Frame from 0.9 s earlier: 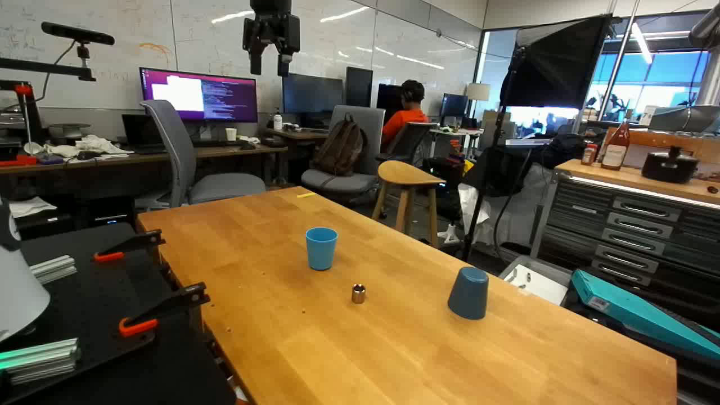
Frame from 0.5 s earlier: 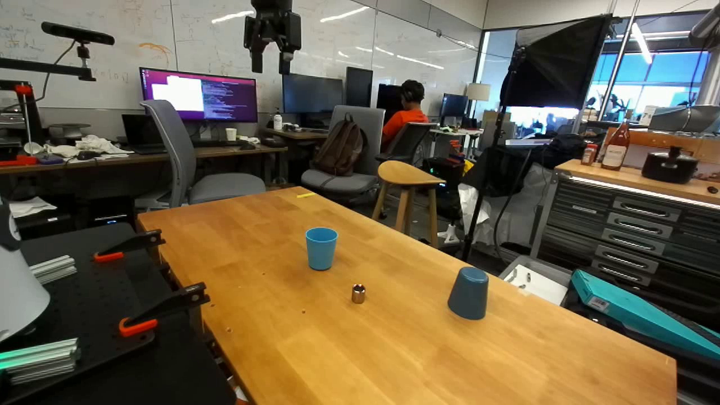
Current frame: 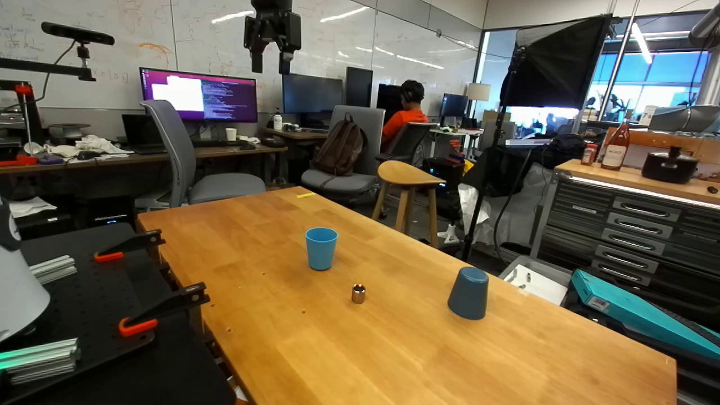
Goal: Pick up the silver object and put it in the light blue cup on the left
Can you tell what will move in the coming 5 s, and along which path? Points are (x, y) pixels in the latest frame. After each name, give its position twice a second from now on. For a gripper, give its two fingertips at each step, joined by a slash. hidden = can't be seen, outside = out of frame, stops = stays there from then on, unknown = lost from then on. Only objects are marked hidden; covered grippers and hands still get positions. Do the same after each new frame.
gripper: (285, 74)/(259, 73) (285, 74)/(259, 73) (285, 74)/(259, 73) (285, 74)/(259, 73) (324, 122)/(305, 119) (361, 216)/(352, 204) (360, 248)/(356, 234) (361, 276)/(362, 260) (353, 295)/(358, 277) (360, 296)/(366, 277) (355, 309)/(360, 292)

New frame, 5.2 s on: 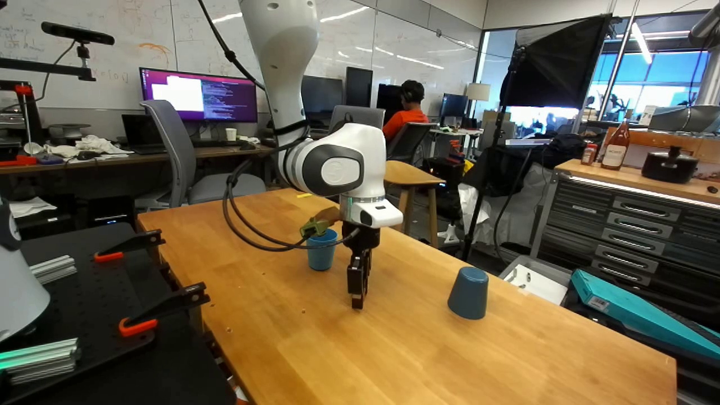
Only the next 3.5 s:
small silver metal socket: hidden (359, 296) (357, 264) (340, 237) (325, 233) hidden hidden hidden
gripper: (358, 307)/(362, 294) (362, 304)/(364, 296) (362, 279)/(363, 271) (340, 240)/(341, 233) (328, 238)/(328, 232) (318, 243)/(318, 231) (328, 235)/(327, 229) (351, 211)/(338, 201)

